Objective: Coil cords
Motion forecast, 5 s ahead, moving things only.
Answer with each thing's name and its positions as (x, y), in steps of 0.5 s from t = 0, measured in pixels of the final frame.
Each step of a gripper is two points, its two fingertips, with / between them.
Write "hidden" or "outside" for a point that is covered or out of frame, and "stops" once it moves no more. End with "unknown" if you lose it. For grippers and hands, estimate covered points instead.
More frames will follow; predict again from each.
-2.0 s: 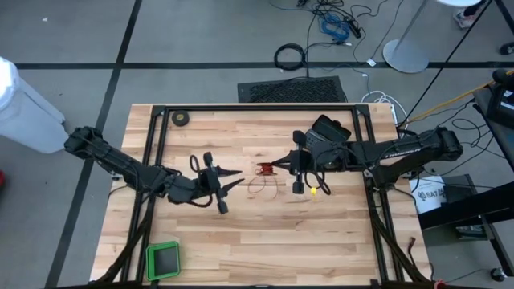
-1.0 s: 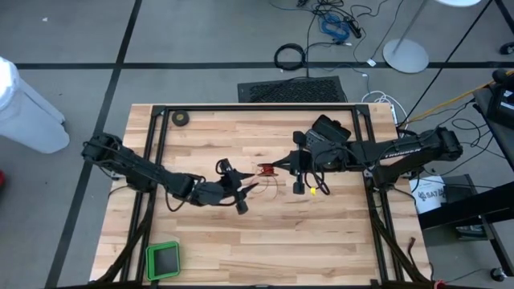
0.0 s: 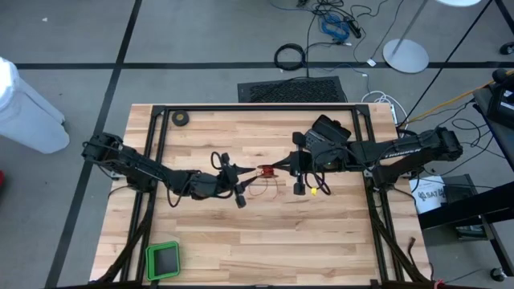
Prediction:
red wire spool: (267, 171) (267, 171) (267, 167) (265, 163) (257, 159) (260, 164) (269, 164) (270, 165) stops
thin red wire: (263, 185) (263, 186) (262, 188) (262, 190) (262, 194) (264, 196) (262, 186) (274, 188) (273, 190) stops
robot's left gripper: (256, 169)/(258, 176) (258, 172)/(258, 173) (255, 174)/(255, 174) (255, 178)/(255, 178) (265, 191)/(265, 192) (258, 186)/(258, 187) (237, 173)/(238, 176) (240, 166)/(242, 173) (263, 172)/(265, 179) (256, 166)/(258, 173) (261, 171)/(263, 178)
robot's right gripper: (273, 166)/(273, 166) (273, 166)/(273, 166) (274, 164)/(274, 164) (269, 159)/(269, 159) (263, 155)/(263, 155) (267, 161)/(267, 161) (275, 159)/(275, 159) (275, 160)/(275, 160) stops

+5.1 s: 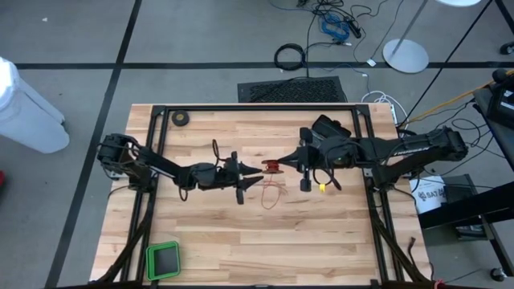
red wire spool: (272, 167) (271, 167) (269, 174) (269, 177) (269, 177) (266, 170) (261, 157) (257, 146) (258, 147) (259, 158) (267, 162)
thin red wire: (272, 192) (271, 192) (271, 194) (271, 195) (271, 195) (269, 193) (264, 190) (262, 187) stops
robot's left gripper: (262, 171)/(263, 177) (262, 166)/(264, 178) (269, 170)/(270, 183) (269, 171)/(270, 180) (270, 174)/(270, 175) (259, 184)/(259, 184) (252, 178)/(252, 178) (260, 189)/(260, 189) (264, 181)/(264, 181) (260, 174)/(260, 174) (252, 166)/(252, 166)
robot's right gripper: (278, 161)/(278, 161) (276, 162)/(276, 162) (274, 170)/(274, 170) (274, 171)/(274, 171) (274, 171)/(274, 171) (277, 169)/(277, 169) (270, 155)/(270, 155) (264, 142)/(264, 142) (265, 142)/(265, 142) (265, 153)/(265, 153) (273, 158)/(273, 158)

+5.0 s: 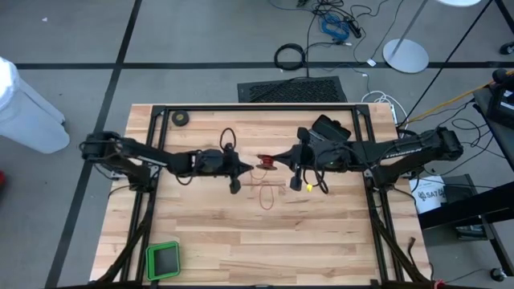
red wire spool: (267, 162) (269, 160) (267, 154) (263, 144) (265, 129) (263, 125) (269, 133) (269, 146) stops
thin red wire: (263, 185) (245, 169) (246, 173) (251, 180) (261, 181) (262, 185) (259, 181) stops
robot's left gripper: (252, 166)/(252, 166) (229, 147)/(229, 147) (233, 159)/(233, 159) (255, 178)/(255, 178) (270, 198)/(270, 198) (268, 206)/(267, 208) (254, 190)/(253, 198) (248, 163)/(249, 172) (259, 166)/(260, 178) (259, 160)/(262, 173) (258, 157)/(262, 171)
robot's right gripper: (273, 158)/(273, 158) (275, 155)/(275, 155) (273, 151)/(273, 151) (270, 141)/(270, 141) (272, 126)/(272, 126) (270, 122)/(270, 122) (276, 132)/(276, 132) (276, 142)/(276, 142) stops

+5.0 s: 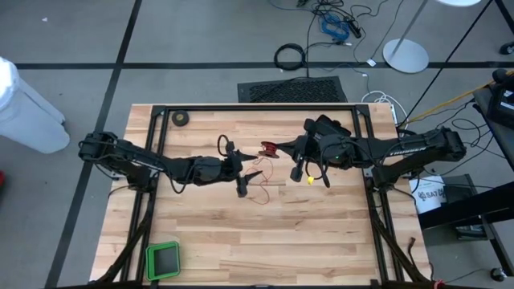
robot's left gripper: (258, 157)/(262, 171) (259, 157)/(262, 169) (260, 160)/(262, 167) (260, 160)/(260, 161) (250, 153)/(250, 153) (257, 170)/(257, 170) (272, 184)/(272, 184) (272, 184)/(272, 184) (253, 170)/(254, 178) (254, 165)/(255, 173) (262, 169)/(262, 177)

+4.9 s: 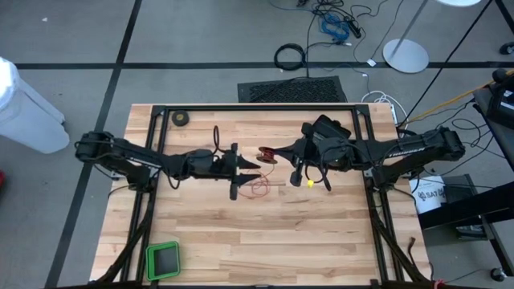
red wire spool: (267, 155) (267, 155) (269, 156) (272, 156) (276, 145) (277, 132) (267, 134) (267, 145) (271, 149) stops
thin red wire: (258, 183) (259, 183) (257, 182) (252, 175) (249, 171) (256, 175) (258, 176) (251, 173) (247, 173) (258, 177) (262, 179)
robot's left gripper: (261, 168)/(261, 176) (266, 172)/(266, 180) (265, 172)/(265, 173) (245, 152)/(245, 152) (231, 150)/(231, 150) (254, 179)/(254, 179) (267, 186)/(267, 186) (245, 164)/(245, 164) (225, 158)/(226, 163) (235, 153)/(237, 161) (259, 164)/(260, 172)
robot's right gripper: (275, 151)/(275, 151) (275, 150)/(275, 150) (275, 151)/(275, 151) (279, 152)/(279, 152) (283, 143)/(283, 143) (284, 129)/(284, 129) (274, 131)/(274, 131) (276, 142)/(276, 142) (279, 145)/(279, 145) stops

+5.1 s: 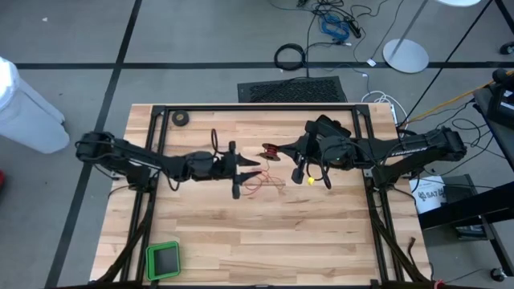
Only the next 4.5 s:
robot's left gripper: (261, 164)/(262, 172) (265, 161)/(266, 169) (266, 159)/(268, 167) (267, 160)/(268, 165) (267, 162)/(268, 166) (267, 161)/(268, 166) (272, 163)/(272, 168) stops

